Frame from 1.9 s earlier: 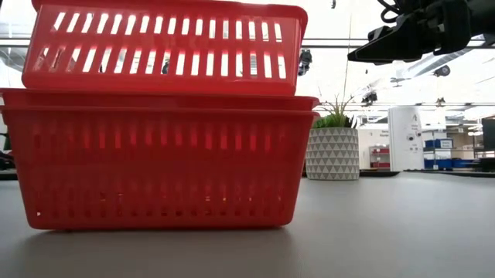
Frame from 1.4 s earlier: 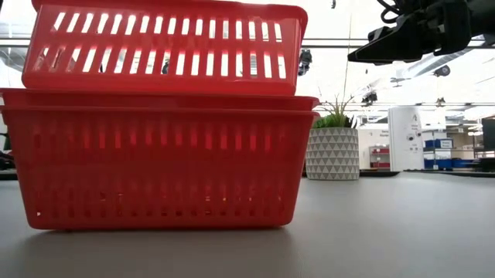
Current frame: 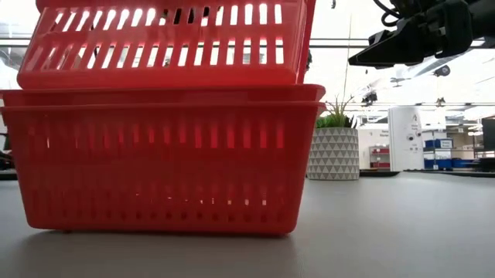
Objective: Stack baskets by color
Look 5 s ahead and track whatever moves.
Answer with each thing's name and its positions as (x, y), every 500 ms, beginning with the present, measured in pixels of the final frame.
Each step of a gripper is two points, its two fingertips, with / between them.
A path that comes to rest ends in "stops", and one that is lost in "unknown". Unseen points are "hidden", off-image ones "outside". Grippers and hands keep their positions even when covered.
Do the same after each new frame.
red slotted plastic basket: (170, 53) (170, 53) (170, 53) (174, 50) (183, 45) (194, 42) (189, 33) (183, 42) (193, 59) (191, 63) (178, 116)
robot's left gripper: (189, 34)/(189, 34) outside (205, 14)/outside (207, 27)/(206, 21) (196, 8)/(196, 8) (213, 2)/(213, 2) outside outside (225, 21)/(225, 21) (223, 28)/(223, 28) (220, 50)/(220, 47)
robot's right gripper: (353, 57)/(346, 60) (353, 57)/(346, 60) (353, 59)/(346, 61) (353, 59)/(346, 61) (353, 59)/(346, 61) (353, 59)/(346, 61) (352, 60)/(346, 62) (352, 64)/(346, 67) stops

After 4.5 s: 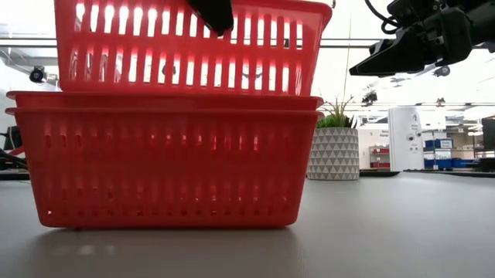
red slotted plastic basket: (191, 63) (178, 116) (172, 138) stops
robot's left gripper: (223, 28)/(223, 28) (220, 50)/(220, 47) outside outside (158, 57)/(158, 57) (131, 49)/(130, 49) (113, 30)/(112, 30) (113, 21)/(112, 21) (114, 24)/(114, 24) stops
robot's right gripper: (353, 68)/(347, 70) (353, 68)/(347, 70) (355, 66)/(347, 69) (358, 53)/(350, 54) (355, 63)/(350, 63) (369, 65)/(367, 65) (396, 38)/(393, 39) (397, 75)/(394, 77) (396, 78)/(394, 80) stops

